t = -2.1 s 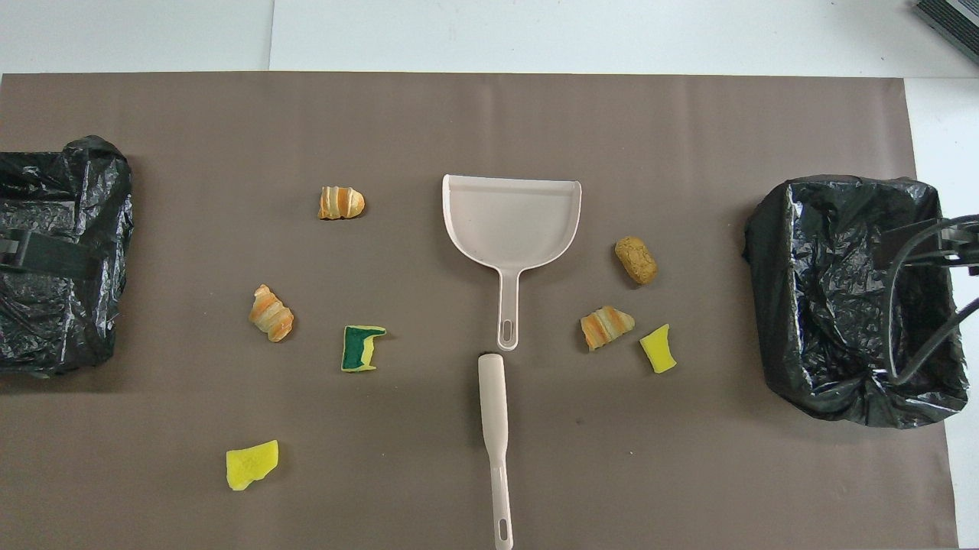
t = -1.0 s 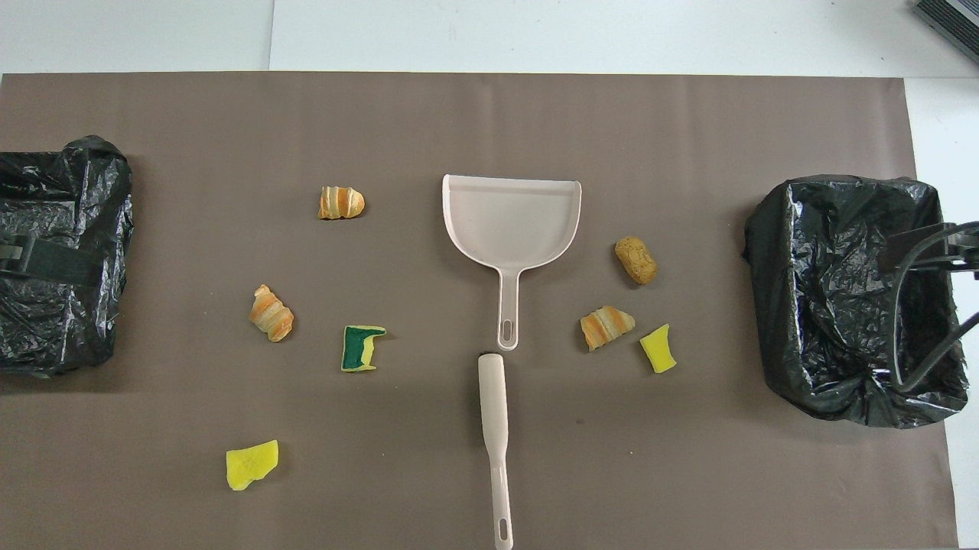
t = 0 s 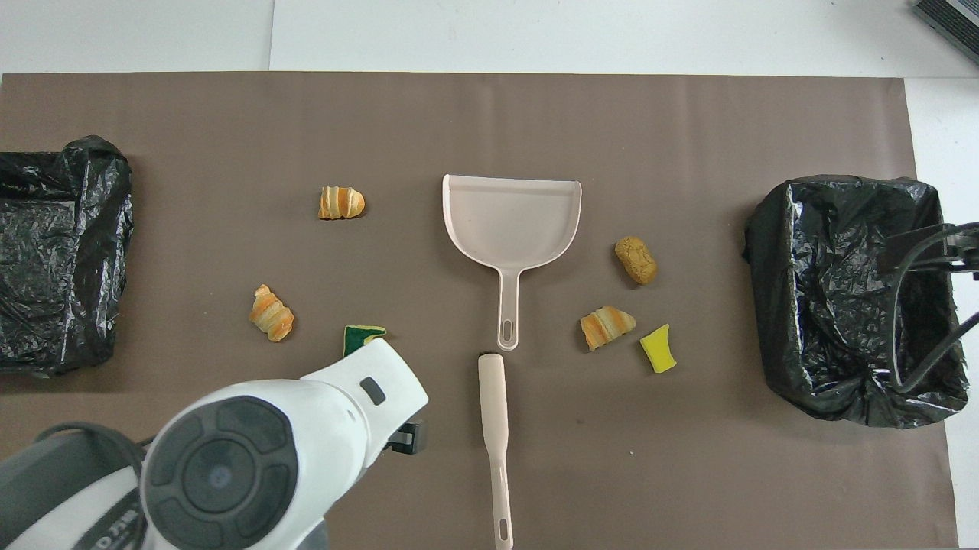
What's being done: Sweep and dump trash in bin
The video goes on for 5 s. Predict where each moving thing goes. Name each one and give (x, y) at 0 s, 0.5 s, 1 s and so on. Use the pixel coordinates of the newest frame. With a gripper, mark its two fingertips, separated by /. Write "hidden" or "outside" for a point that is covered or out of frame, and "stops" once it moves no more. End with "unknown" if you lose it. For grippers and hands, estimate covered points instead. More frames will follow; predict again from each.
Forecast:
beige dustpan: (511, 241) (511, 241) (511, 241) (511, 241) (511, 241) (511, 241) (511, 241) (511, 241) (512, 239) (529, 228) (544, 228)
beige hand brush: (496, 448) (496, 448) (496, 448) (496, 448) (499, 438) (455, 424) (337, 413) (212, 467) (188, 491) (234, 460) (289, 412)
robot's left gripper: (400, 425)/(322, 416) (503, 483)/(437, 475) (536, 505)/(476, 496) (526, 511)/(482, 504) (493, 496)/(475, 493) (380, 480)/(362, 472) (240, 534)/(219, 526) outside outside (275, 511)/(259, 525) (342, 436)/(328, 449)
robot's right gripper: (974, 270)/(885, 264) (974, 270)/(885, 264) (917, 264)/(831, 263) (712, 238)/(644, 230) (594, 254)/(534, 240) (544, 266)/(488, 254) (533, 290)/(477, 281) (528, 311)/(482, 306) (518, 315)/(498, 312) (543, 287)/(522, 288) (618, 307)/(600, 318)

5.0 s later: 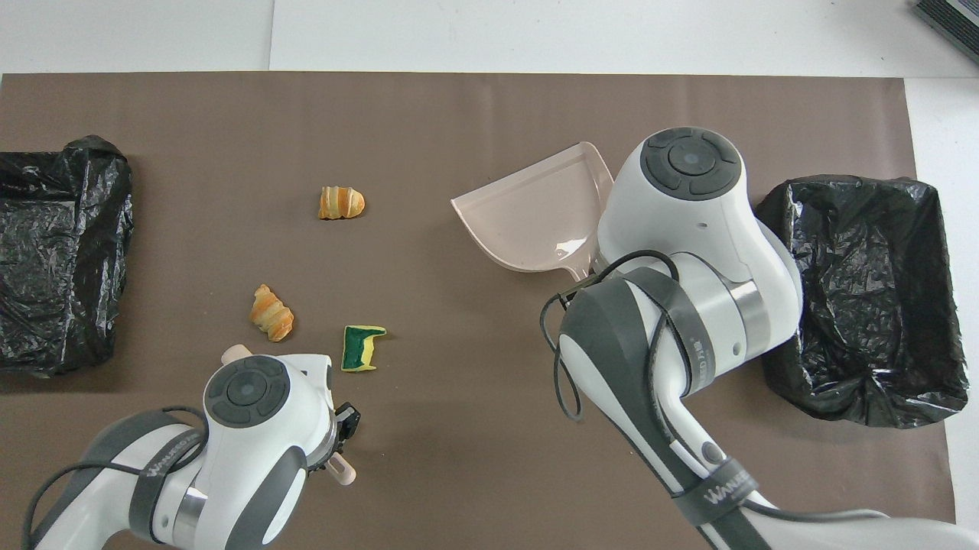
beige dustpan: (543, 223) (553, 286) (537, 350) (527, 349) (533, 353) (533, 352) (529, 347) stops
beige hand brush: (288, 414) (297, 392) (286, 416) (332, 422) (356, 378) (335, 377) (284, 359) (236, 334) (289, 340) (400, 348) (448, 358)
striped croissant piece: (271, 313) (271, 313) (271, 313) (271, 313) (271, 313) (271, 313) hidden (272, 313) (313, 316) (424, 319) (477, 329)
green and yellow sponge piece: (361, 348) (361, 348) (361, 348) (365, 344) (392, 312) (392, 312) (392, 312) (392, 312) (392, 312) (447, 303) (483, 292)
large yellow sponge piece: hidden (332, 426) (332, 426) hidden (375, 345) (374, 345) (373, 345) (373, 345) (373, 345) (445, 367) (464, 372)
robot's left gripper: (339, 441)/(325, 455) (337, 428)/(322, 441) (346, 471)/(332, 486) (387, 435)/(378, 451) (413, 396)/(402, 411) (366, 406)/(350, 417) (273, 382)/(253, 387) (250, 387)/(231, 390) (304, 395)/(286, 397) (430, 400)/(413, 403) (506, 432)/(489, 434)
robot's right gripper: (615, 305)/(596, 315) (646, 352)/(636, 370) (625, 370)/(618, 389) (623, 352)/(620, 372) (626, 351)/(625, 371) (624, 357)/(621, 376) stops

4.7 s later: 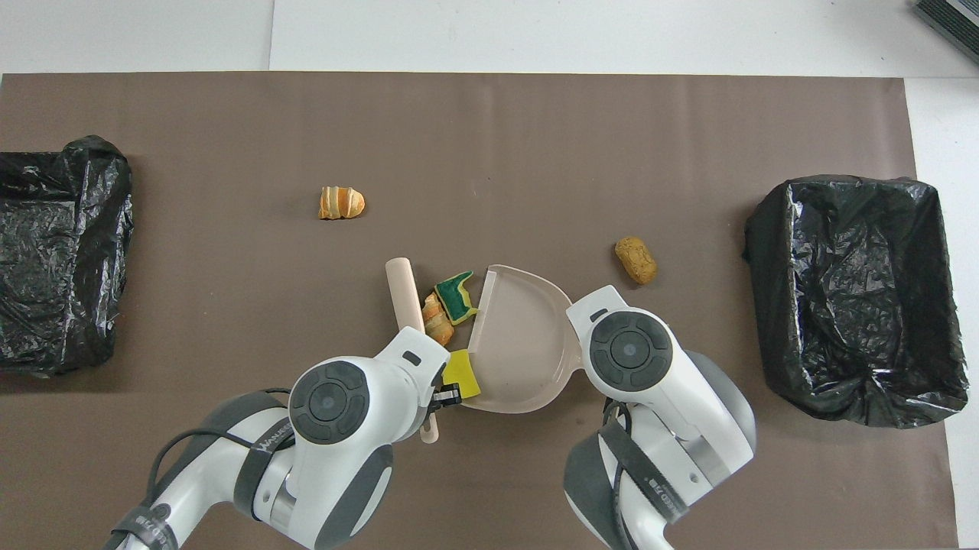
beige hand brush: (413, 347) (483, 370) (411, 311) (306, 252) (278, 204) (337, 235) (398, 285) (447, 346) (448, 366) (405, 366) (391, 393)
striped croissant piece: (341, 202) (341, 202) (341, 202) (341, 202) (341, 202) (389, 233) (447, 277) (498, 323) (508, 334) (506, 336) (510, 327)
striped croissant piece: (438, 319) (517, 339) (517, 341) (519, 345) (519, 345) (517, 345) (516, 346) (522, 354) (533, 365) (532, 365) (535, 357)
green and yellow sponge piece: (456, 298) (509, 286) (449, 262) (448, 261) (448, 261) (457, 266) (490, 283) (538, 310) (546, 318) (545, 318) (549, 309)
large yellow sponge piece: (457, 374) (471, 370) (467, 370) (465, 371) (465, 371) (463, 371) (463, 372) (463, 373) hidden (502, 391) (504, 382)
robot's left gripper: (483, 413)/(466, 416) (495, 425)/(477, 427) (420, 369)/(402, 369) (296, 306)/(278, 303) (274, 258)/(257, 254) (309, 276)/(294, 268) (374, 340)/(361, 330) (443, 421)/(428, 412) (454, 432)/(436, 427) (385, 439)/(364, 438) (405, 494)/(385, 496)

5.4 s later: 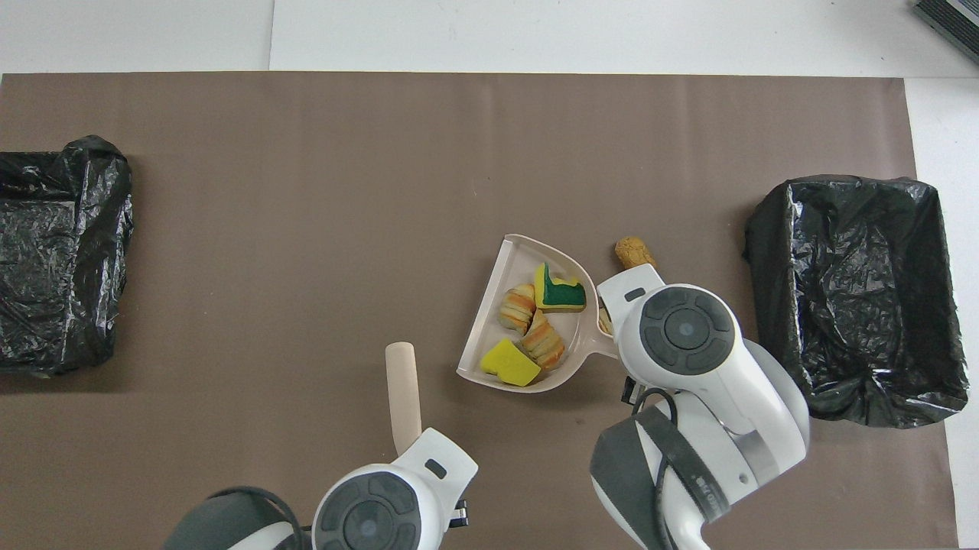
beige dustpan: (543, 318) (677, 281) (800, 262) (934, 279) (977, 295) (973, 293) (971, 294) (971, 289) (974, 286) (945, 250) (900, 200)
beige hand brush: (410, 443) (461, 493) stops
striped croissant piece: (519, 307) (646, 270) (763, 249) (901, 269) (949, 284) (939, 281) (925, 282) (890, 297) (874, 308) stops
striped croissant piece: (541, 341) (673, 310) (791, 294) (930, 301) (977, 302) (975, 297) (969, 302) (939, 302) (908, 309) (899, 313) (899, 313)
green and yellow sponge piece: (560, 289) (697, 254) (818, 233) (943, 245) (975, 252) (967, 247) (955, 248) (883, 262) (848, 271) stops
large yellow sponge piece: (509, 364) (636, 330) (752, 310) (901, 328) (957, 338) (946, 332) (896, 331) stops
robot's left gripper: (460, 543)/(441, 546) outside outside outside (393, 430)/(320, 418) (179, 319)/(90, 306) (153, 299)/(59, 285) (124, 301)/(29, 291) stops
robot's right gripper: (672, 344)/(663, 364) (843, 317)/(834, 339) outside outside outside outside outside outside outside outside outside

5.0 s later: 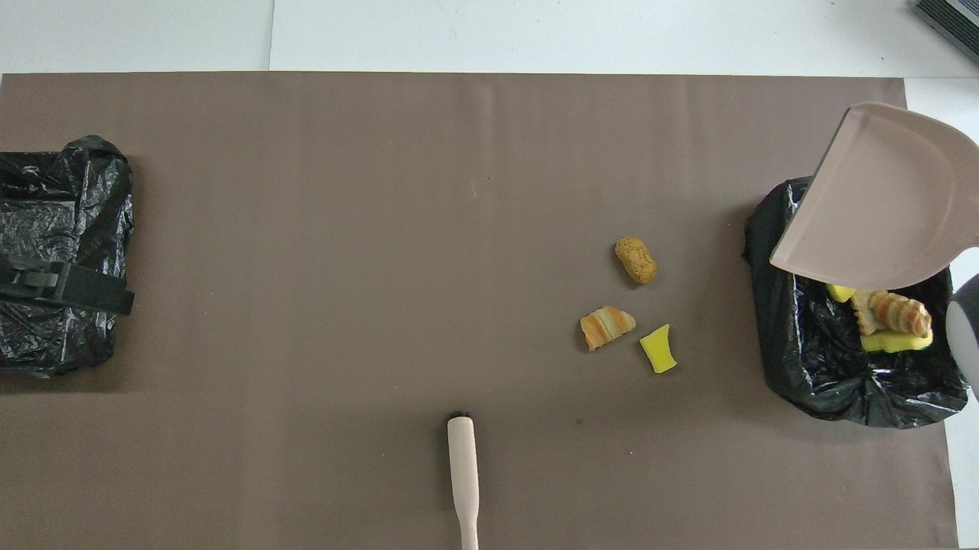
beige dustpan: (901, 200) (798, 190) (623, 192) (517, 217) (452, 239) stops
robot's right gripper: outside (829, 258)/(808, 272) (664, 285)/(642, 289) (526, 304)/(505, 304) (464, 322)/(444, 324) (464, 320)/(443, 322) (505, 300)/(446, 301) (585, 304)/(516, 308) (550, 421)/(480, 430) (525, 521)/(459, 532) (515, 545)/outside

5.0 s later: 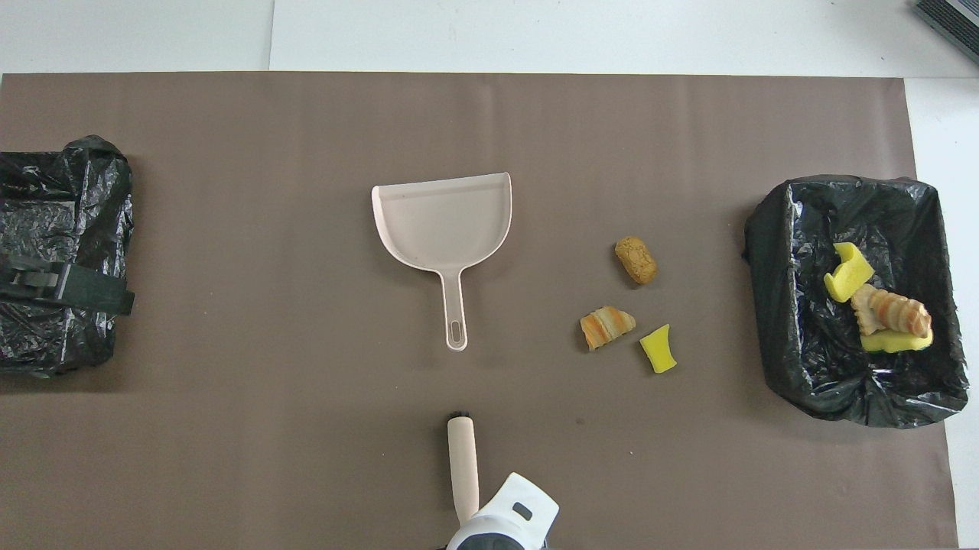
beige hand brush: (465, 497) (465, 497) (462, 495) (471, 483) (534, 442) (623, 386) (696, 334) (689, 303) (681, 272) hidden hidden
brown nugget: (636, 260) (636, 260) (636, 260) (636, 260) (636, 260) (636, 260) (636, 260) (620, 258) (604, 255) stops
robot's right gripper: (514, 546)/outside outside outside outside (526, 518)/(508, 519) (654, 428)/(637, 429) (710, 369)/(692, 370) (652, 333)/(636, 334) (679, 323)/(661, 323) (699, 414)/(680, 409) (657, 433)/(641, 427)

